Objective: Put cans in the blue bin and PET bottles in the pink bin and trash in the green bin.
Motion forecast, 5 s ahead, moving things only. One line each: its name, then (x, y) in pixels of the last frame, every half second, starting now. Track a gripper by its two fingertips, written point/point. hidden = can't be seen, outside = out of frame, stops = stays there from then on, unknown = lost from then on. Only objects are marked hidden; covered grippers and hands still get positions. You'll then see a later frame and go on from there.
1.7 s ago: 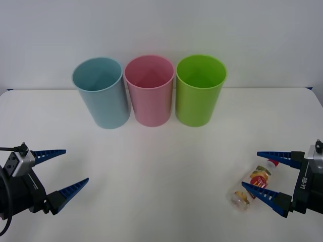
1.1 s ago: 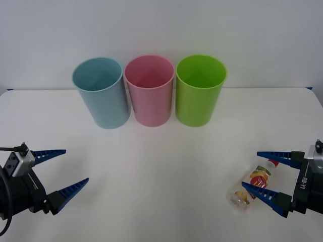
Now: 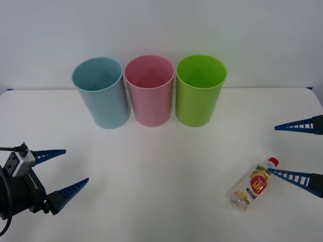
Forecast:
robot's right gripper: (269, 168)/(276, 130) (291, 177)/(285, 134) (307, 181)/(292, 141) (316, 186)/(296, 149) (305, 200)/(282, 166) (278, 200)/(258, 169) (278, 202)/(256, 172) (268, 206)/(247, 177) (259, 202)/(239, 174) (258, 200)/(239, 172) (256, 192)/(242, 172)

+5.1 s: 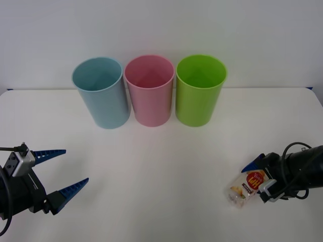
clear PET bottle with red cap: (250, 183) (249, 182) (243, 183) (230, 185) (215, 174) (194, 135) (165, 85) (139, 39) (139, 24) (144, 33) (145, 44)
robot's right gripper: (255, 190)/(243, 173) (249, 183)/(245, 178) (239, 185)/(236, 179) (228, 195)/(226, 188) (210, 185)/(211, 176) (193, 151)/(196, 142) (158, 96)/(162, 89) (130, 40)/(135, 36) (132, 25)/(138, 22) (138, 37)/(143, 34) (131, 42)/(150, 31)

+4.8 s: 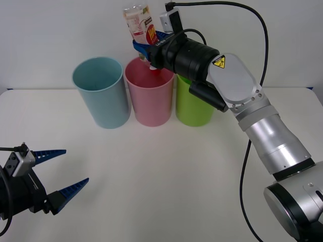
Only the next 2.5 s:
clear PET bottle with red cap: (144, 37) (146, 56) (148, 75) (148, 85) stops
robot's right gripper: (136, 40)/(146, 34) (127, 45)/(153, 30) (125, 37)/(150, 22) (154, 61)/(175, 39) (198, 120)/(211, 88) (221, 168)/(231, 132)

